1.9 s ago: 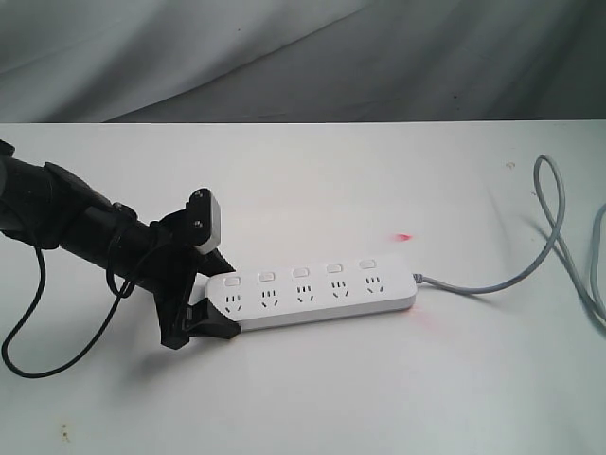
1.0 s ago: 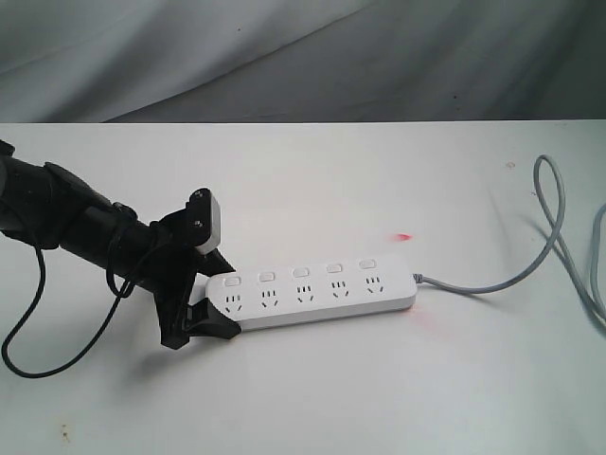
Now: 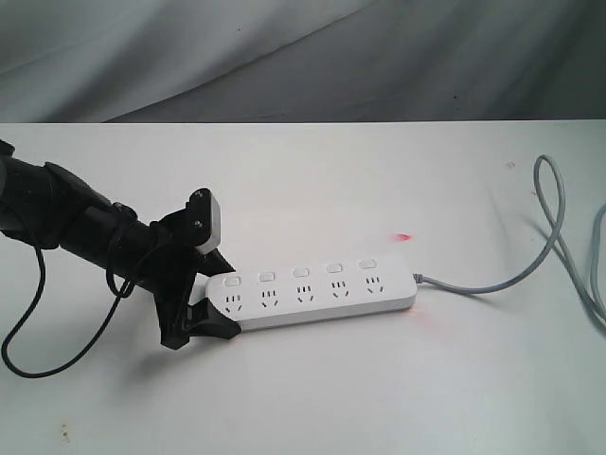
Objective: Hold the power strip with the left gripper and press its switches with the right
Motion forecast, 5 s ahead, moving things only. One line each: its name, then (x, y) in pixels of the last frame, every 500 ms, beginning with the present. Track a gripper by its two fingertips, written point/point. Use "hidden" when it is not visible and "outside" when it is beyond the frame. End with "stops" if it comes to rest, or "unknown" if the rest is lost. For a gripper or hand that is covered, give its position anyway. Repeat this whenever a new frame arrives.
robot's left gripper: (231, 278)/(238, 328) (216, 244)/(232, 305) (152, 24)/(156, 29) outside outside outside outside outside outside stops

